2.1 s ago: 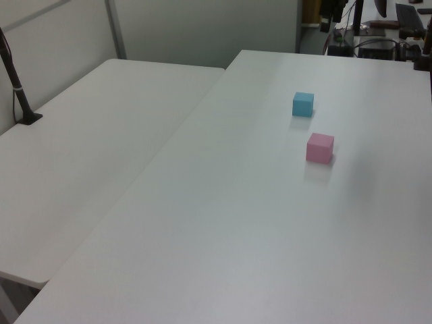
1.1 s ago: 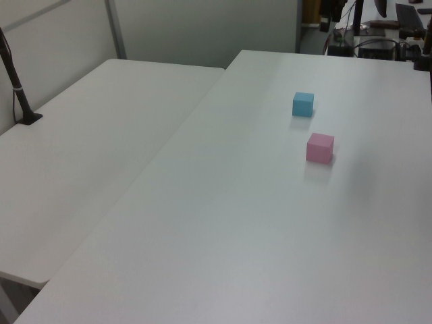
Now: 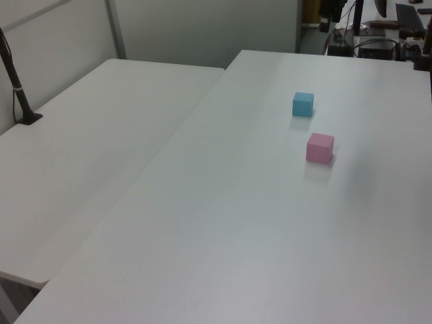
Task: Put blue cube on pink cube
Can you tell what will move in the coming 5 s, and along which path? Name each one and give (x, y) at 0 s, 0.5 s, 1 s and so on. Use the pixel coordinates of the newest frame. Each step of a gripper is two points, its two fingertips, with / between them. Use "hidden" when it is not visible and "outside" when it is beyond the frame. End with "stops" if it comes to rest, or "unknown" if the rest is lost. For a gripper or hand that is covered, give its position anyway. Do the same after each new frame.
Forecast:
gripper: (335, 23)/(324, 32) (335, 23)/(324, 32) (333, 24)/(323, 34) (333, 26)/(322, 36) (333, 27)/(322, 38) (335, 28)/(321, 37) (329, 39)/(324, 50) (313, 66)/(307, 78) (317, 76)/(310, 88) (312, 89)/(303, 101) (310, 91)/(302, 103)

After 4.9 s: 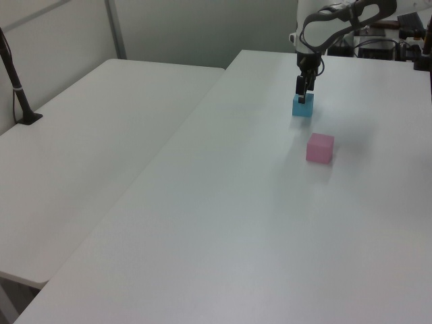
blue cube: (303, 105) (303, 105) (303, 104) (302, 88) (315, 62) (324, 49) (332, 73) (329, 101) (323, 118) (321, 128) (321, 130)
gripper: (310, 91)/(302, 103) (310, 91)/(301, 103) (309, 98)/(302, 107) (306, 85)/(300, 92) (320, 58)/(315, 63) (328, 45)/(323, 50) (338, 66)/(333, 72) (332, 98)/(327, 105) (328, 112)/(322, 120) (326, 122)/(321, 131) (325, 125)/(320, 134)

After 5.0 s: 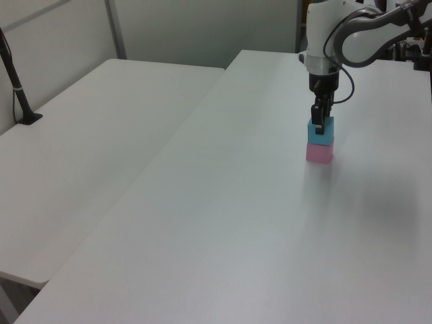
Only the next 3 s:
gripper: (325, 124)/(320, 134) (327, 117)/(318, 133) (331, 81)/(318, 94) (343, 36)/(328, 48) (343, 26)/(334, 36) (339, 28)/(332, 39) (341, 27)/(334, 34)

